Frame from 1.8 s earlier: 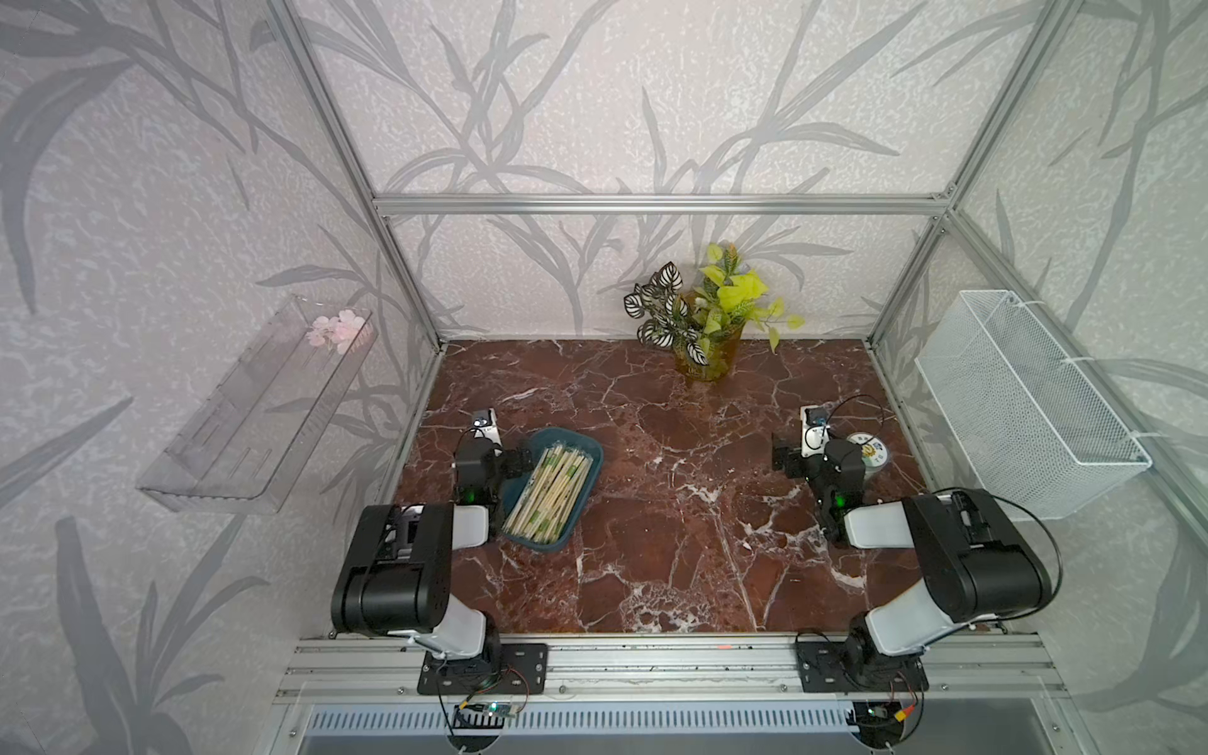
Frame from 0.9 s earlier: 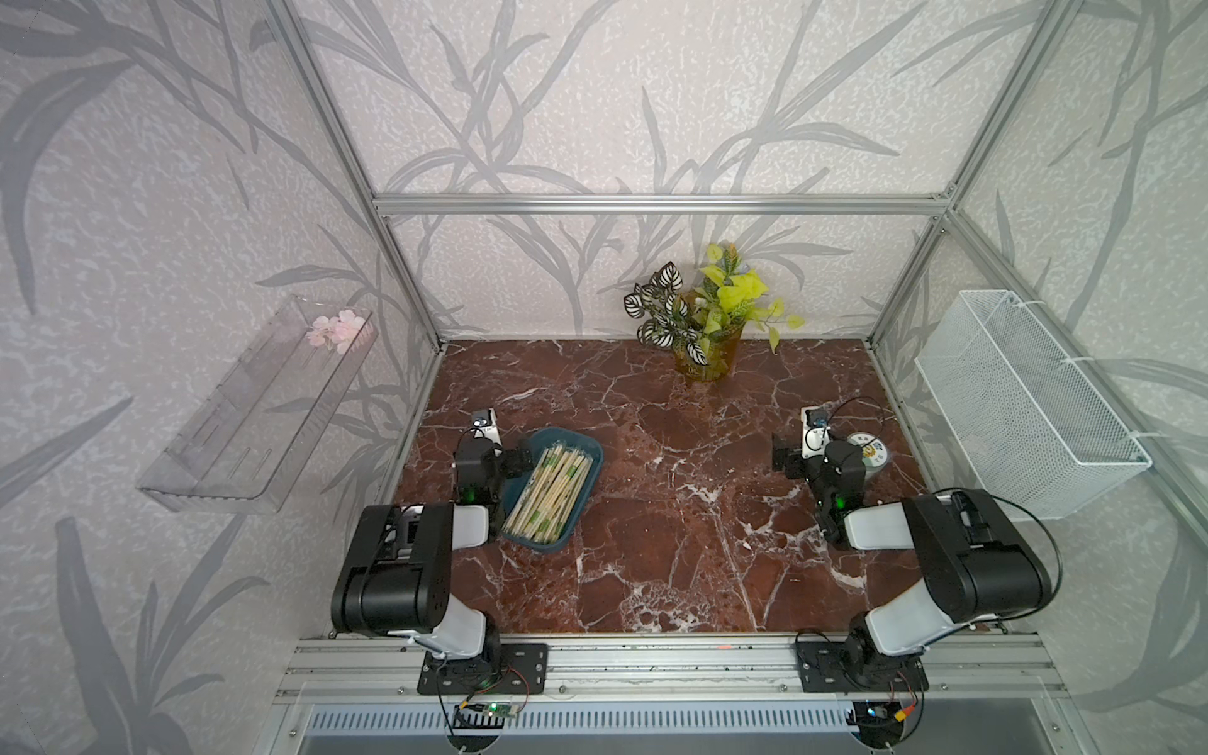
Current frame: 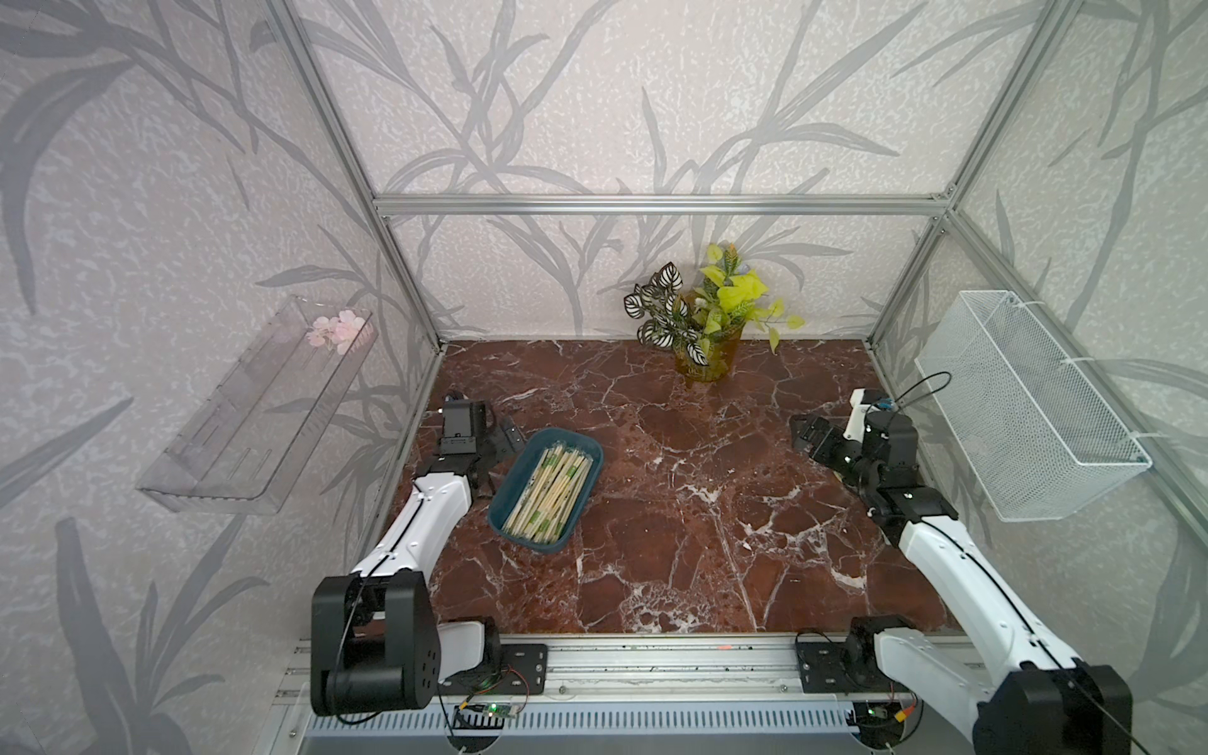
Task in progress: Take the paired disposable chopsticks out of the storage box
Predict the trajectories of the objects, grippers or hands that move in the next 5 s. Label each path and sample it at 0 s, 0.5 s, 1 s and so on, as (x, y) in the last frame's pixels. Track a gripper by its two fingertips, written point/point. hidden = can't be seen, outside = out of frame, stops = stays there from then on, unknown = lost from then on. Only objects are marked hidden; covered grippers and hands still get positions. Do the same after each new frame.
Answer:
teal storage box: (547, 489) (547, 489) (562, 489) (588, 486) (614, 483) (634, 487) (640, 491) (640, 491) (653, 492) stops
pale disposable chopstick pair: (542, 485) (542, 485) (557, 487) (582, 485) (607, 482) (626, 486) (632, 489) (632, 489) (646, 492) stops
pale disposable chopstick pair: (538, 489) (538, 489) (553, 491) (578, 488) (603, 486) (622, 490) (629, 493) (629, 493) (642, 496) stops
green-printed wrapped chopstick pair: (546, 491) (546, 491) (559, 493) (585, 489) (611, 486) (630, 491) (636, 495) (636, 495) (650, 496) stops
pale disposable chopstick pair: (549, 493) (549, 493) (564, 495) (590, 491) (615, 488) (634, 493) (640, 496) (640, 496) (655, 498) stops
robot's left gripper: (469, 453)/(513, 431) (494, 477)/(534, 452) (520, 493)/(554, 464) (547, 492)/(580, 464) (576, 459)/(610, 437) (608, 474)/(644, 454) (596, 464)/(633, 443) (594, 486)/(631, 462) (616, 496)/(651, 471) (568, 475)/(604, 446) (557, 484)/(594, 457)
robot's right gripper: (791, 419)/(828, 438) (740, 471)/(786, 474) (743, 474)/(790, 474) (713, 477)/(754, 482) (710, 481)/(751, 486) (701, 477)/(742, 482) (691, 468)/(731, 470) (687, 470)/(726, 471) (683, 472)/(721, 473) (660, 480)/(685, 478) (641, 487)/(655, 484)

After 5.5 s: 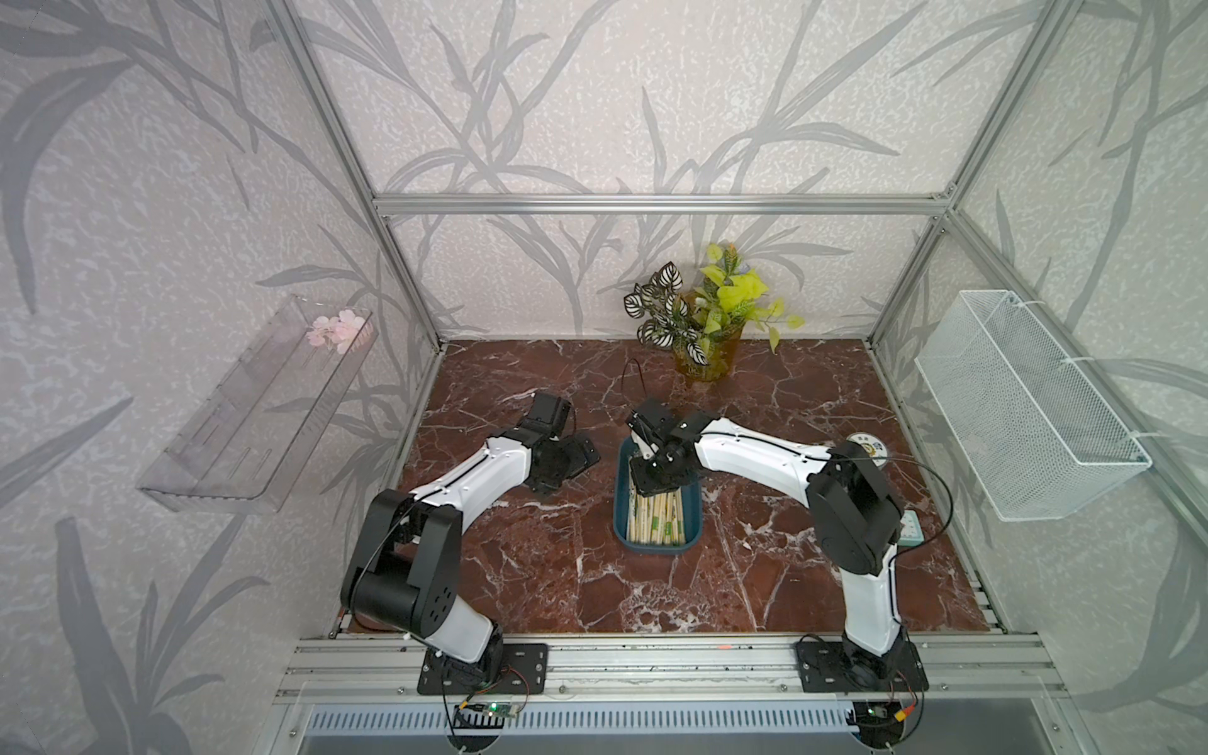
pale disposable chopstick pair: (649, 493) (649, 493) (649, 493) (649, 491) (649, 477) (692, 457) (748, 464) (765, 486) (766, 496) stops
robot's right gripper: (637, 491)/(648, 489) (637, 494)/(648, 491) (639, 492)/(645, 491) (640, 491)/(642, 491) (639, 475)/(641, 475) (683, 451)/(685, 451) (746, 457)/(748, 457) (764, 480)/(766, 480) (764, 490)/(768, 489) (755, 488)/(771, 487) (740, 473)/(769, 475)

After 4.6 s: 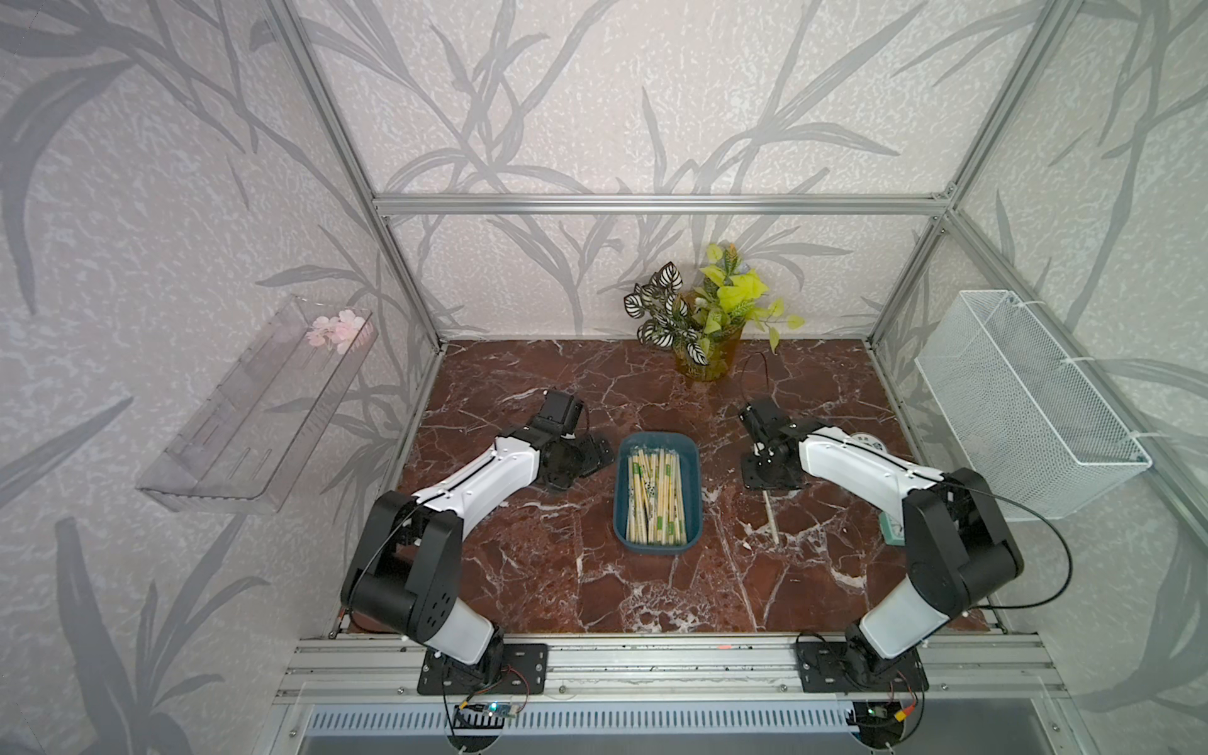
pale disposable chopstick pair: (646, 496) (646, 496) (646, 496) (646, 496) (646, 496) (646, 496) (646, 496) (645, 492) (642, 476) (681, 449) (719, 458)
robot's right gripper: (752, 482)/(771, 481) (735, 470)/(766, 473) (686, 463)/(715, 464) (652, 490)/(673, 489) (647, 491)/(658, 491) (644, 494)/(655, 494) (645, 495)/(651, 495) (646, 493)/(648, 493) (642, 473)/(644, 473) (675, 442)/(677, 442) (729, 447)/(730, 447)

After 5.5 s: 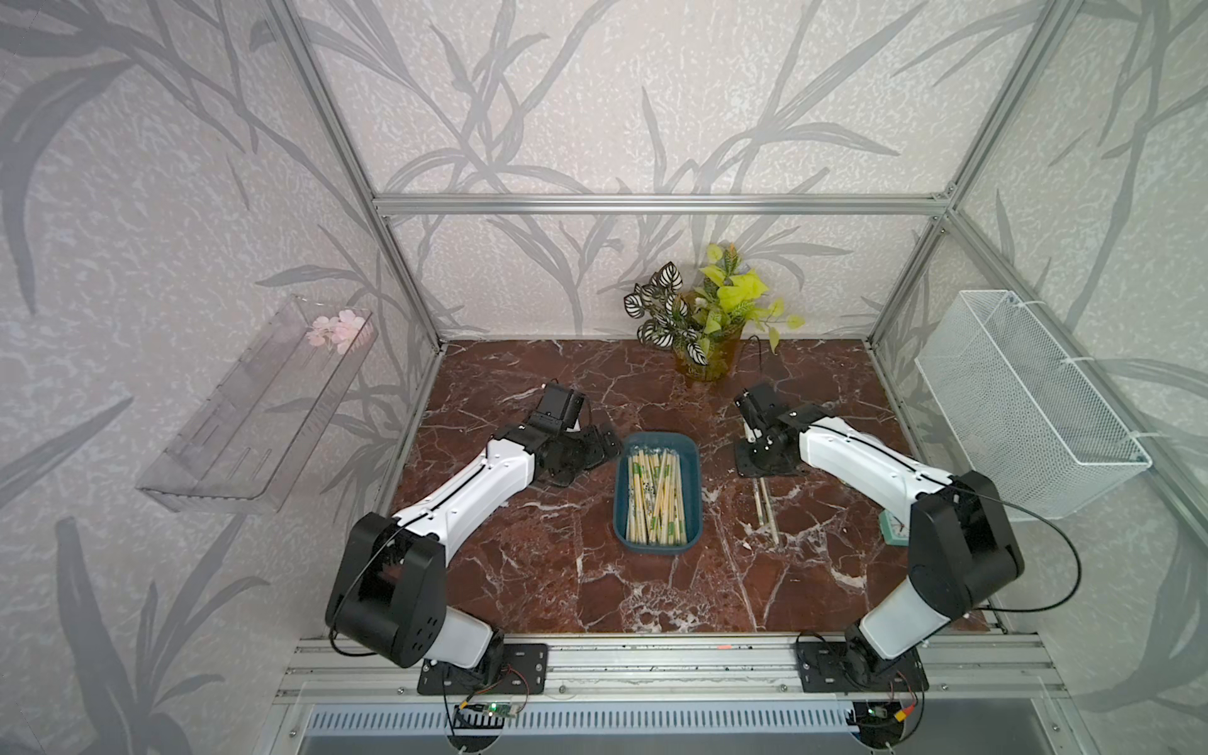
pale disposable chopstick pair: (753, 472) (757, 493) stops
green-printed wrapped chopstick pair: (653, 496) (653, 496) (653, 496) (653, 496) (653, 496) (653, 496) (653, 496) (653, 496) (652, 492) (660, 475) (700, 465)
robot's right gripper: (751, 468)/(752, 467) (756, 490)/(758, 489) (753, 494)/(762, 493) (743, 478)/(766, 478) (699, 469)/(721, 470) (647, 491)/(667, 490) (649, 497)/(663, 496) (648, 497)/(658, 496) (652, 494)/(654, 494) (652, 477)/(654, 477) (700, 460)/(702, 460)

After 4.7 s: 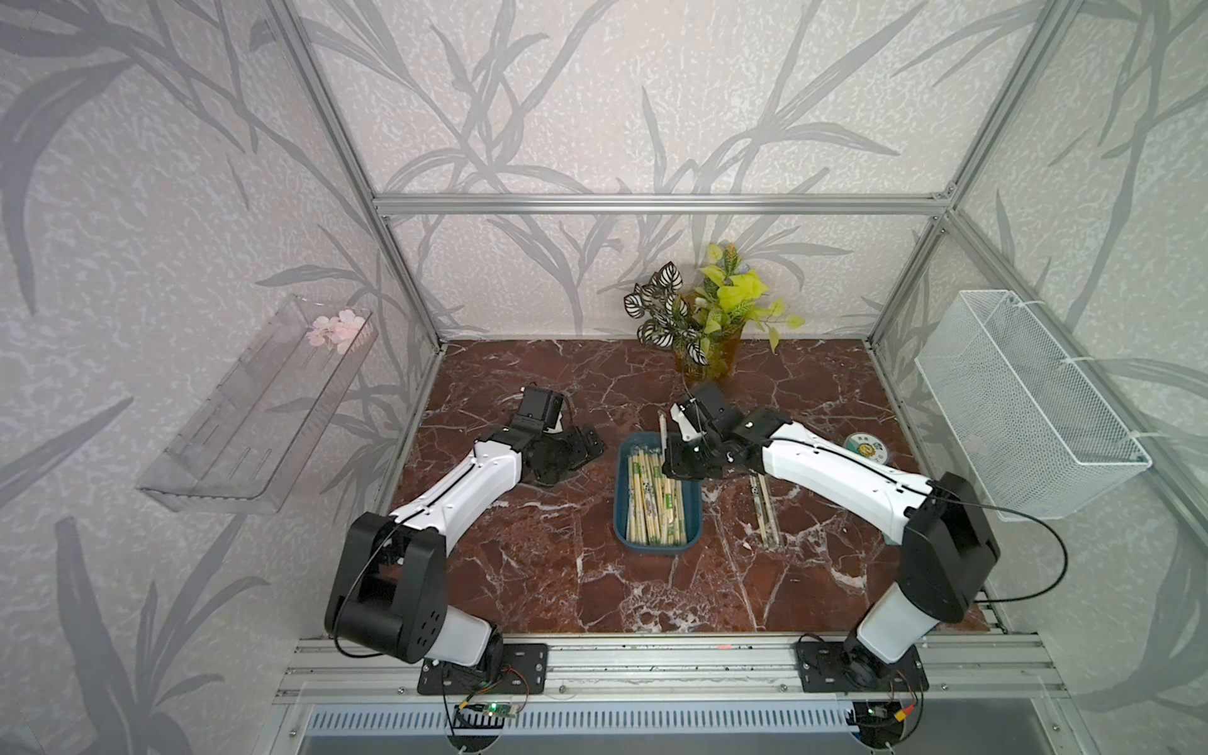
green-printed wrapped chopstick pair: (666, 466) (723, 464) (741, 481) (746, 494) stops
robot's left gripper: (569, 471)/(606, 447) (583, 474)/(622, 451) (591, 473)/(630, 452) (591, 473)/(630, 451) (591, 470)/(631, 449) (591, 468)/(632, 448) (583, 470)/(623, 449) (571, 472)/(610, 450) stops
robot's right gripper: (664, 470)/(666, 470) (721, 466)/(723, 466) (739, 486)/(741, 486) (748, 498)/(751, 497) (745, 492)/(752, 491) (741, 487)/(752, 486) (700, 459)/(720, 460) (654, 481)/(670, 481) (655, 496)/(669, 496) stops

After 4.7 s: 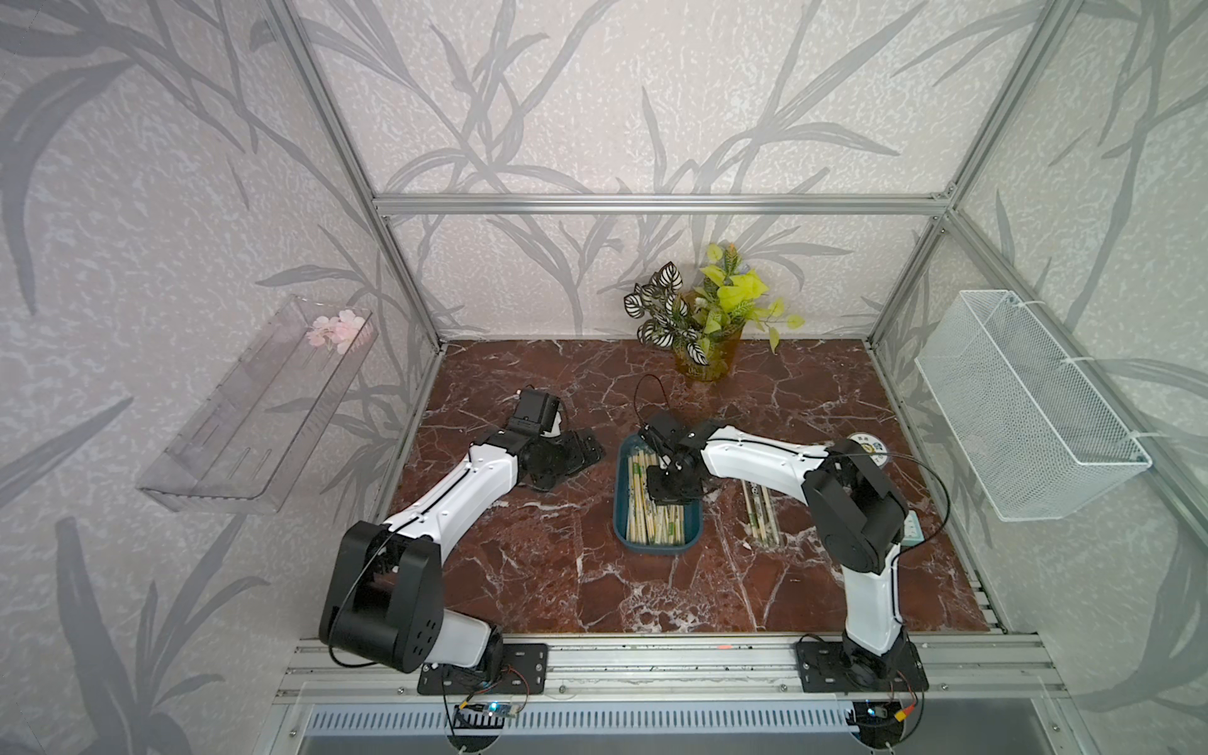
pale disposable chopstick pair: (659, 498) (659, 498) (663, 475) (673, 458) (705, 467) (731, 476) (733, 487) (734, 498) stops
robot's left gripper: (566, 476)/(604, 453) (566, 475)/(604, 452) (566, 475)/(604, 452) (568, 475)/(606, 451) (583, 473)/(621, 451) (590, 469)/(629, 447) (590, 469)/(629, 448) (591, 468)/(630, 447) (591, 468)/(630, 446) (589, 464)/(628, 442) (579, 458)/(617, 435)
robot's right gripper: (656, 502)/(665, 502) (657, 502)/(662, 502) (651, 484)/(655, 484) (670, 451)/(674, 451) (717, 453)/(721, 454) (729, 483)/(733, 483) (733, 494)/(737, 494) (730, 496)/(734, 496) (726, 495)/(737, 495) (721, 476)/(739, 475) (699, 458)/(718, 459)

